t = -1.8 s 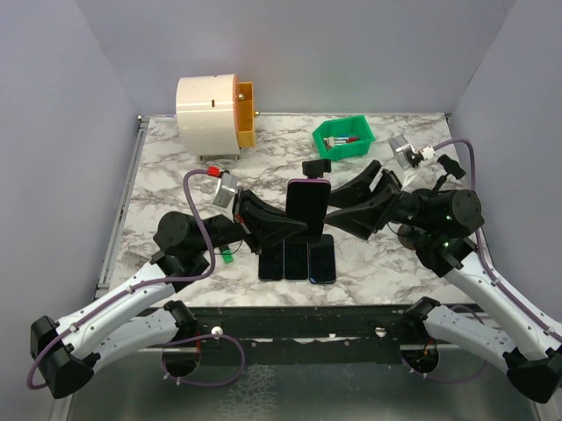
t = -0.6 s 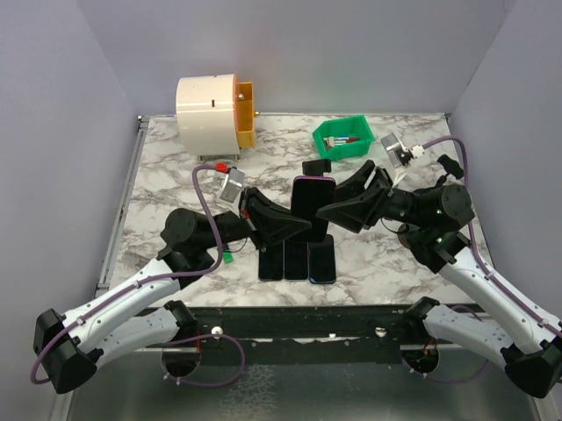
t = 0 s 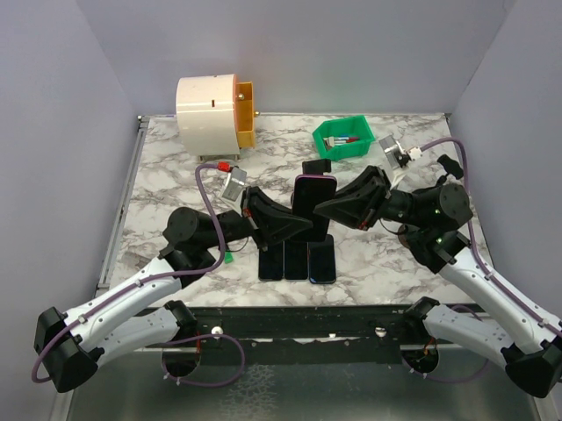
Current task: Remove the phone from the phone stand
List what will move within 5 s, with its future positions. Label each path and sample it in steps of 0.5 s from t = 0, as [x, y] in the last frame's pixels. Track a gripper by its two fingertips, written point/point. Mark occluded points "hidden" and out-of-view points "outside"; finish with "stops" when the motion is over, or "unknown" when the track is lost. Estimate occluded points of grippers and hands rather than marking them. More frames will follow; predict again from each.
purple-edged black phone: [312, 208] [317, 217] [331, 230] [346, 240] [352, 246] [350, 247] [349, 249] [347, 251] stops
robot's left gripper: [312, 218]/[312, 220] [294, 203]/[299, 237] [249, 186]/[275, 207] [246, 186]/[277, 199] [244, 182]/[277, 193] [247, 189]/[278, 201] [248, 193]/[279, 204] stops
robot's right gripper: [315, 205]/[314, 202] [318, 213]/[318, 211] [328, 237]/[329, 235] [347, 236]/[349, 236] [351, 241]/[353, 241] [348, 242]/[350, 242] [348, 244]/[350, 244] [346, 245]/[348, 246] [346, 246]/[351, 247] [347, 247]/[355, 249] [348, 248]/[359, 251]

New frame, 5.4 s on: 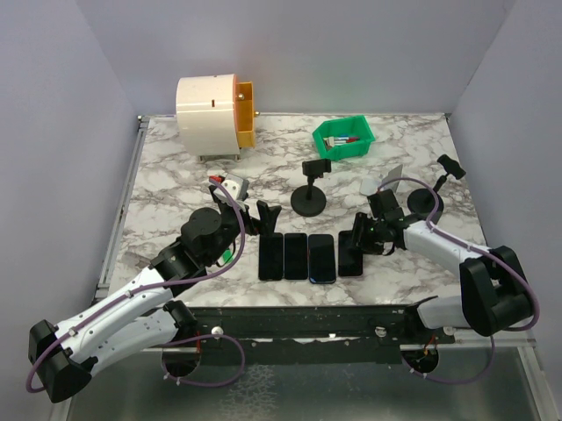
black round-base phone stand: [311, 189] [311, 189] [311, 189] [311, 189] [311, 189] [311, 189] [311, 189] [311, 189] [311, 189] [313, 188] [332, 176]
robot's right gripper: [348, 247]/[361, 251] [350, 244]/[365, 249] [352, 242]/[365, 247] [348, 242]/[359, 247] [350, 239]/[362, 244] [356, 187]/[369, 187] [321, 164]/[335, 164] [321, 161]/[332, 161] [325, 163]/[329, 163] [332, 159]/[335, 158] [346, 147]/[349, 147]

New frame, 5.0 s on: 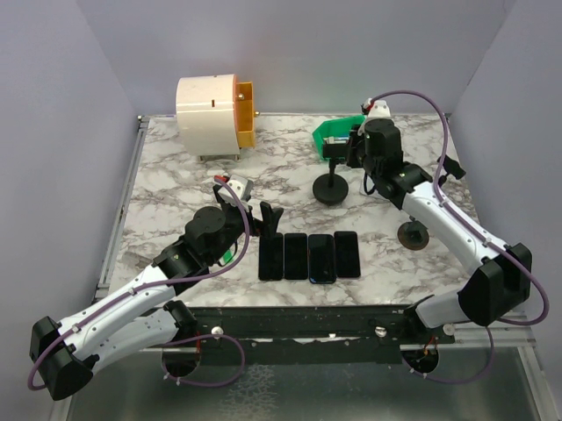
robot's right gripper: [346, 147]/[349, 147] [354, 145]/[357, 145] [360, 143]/[363, 143] [362, 144]/[365, 145] [360, 143]/[373, 145] [358, 143]/[371, 145] [356, 143]/[368, 145] [356, 139]/[371, 141] [346, 143]/[360, 142] [354, 153]/[373, 156] [360, 151]/[376, 154]

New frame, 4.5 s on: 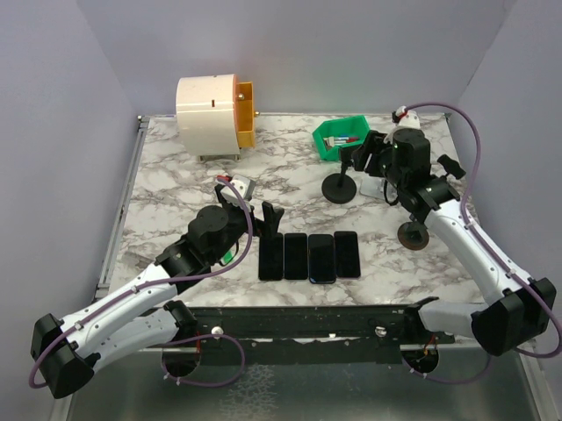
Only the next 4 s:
robot's left gripper: [252, 196]/[283, 209] [252, 196]/[283, 209] [252, 196]/[283, 209] [252, 196]/[283, 209] [252, 196]/[283, 209] [236, 199]/[266, 191] [234, 161]/[269, 149] [200, 138]/[242, 135] [156, 122]/[201, 117]
robot's right gripper: [354, 153]/[373, 156] [360, 150]/[376, 154] [362, 149]/[369, 150] [365, 151]/[367, 151] [359, 147]/[377, 151] [377, 135]/[403, 145] [344, 114]/[374, 123] [338, 123]/[377, 124] [421, 119]/[460, 120]

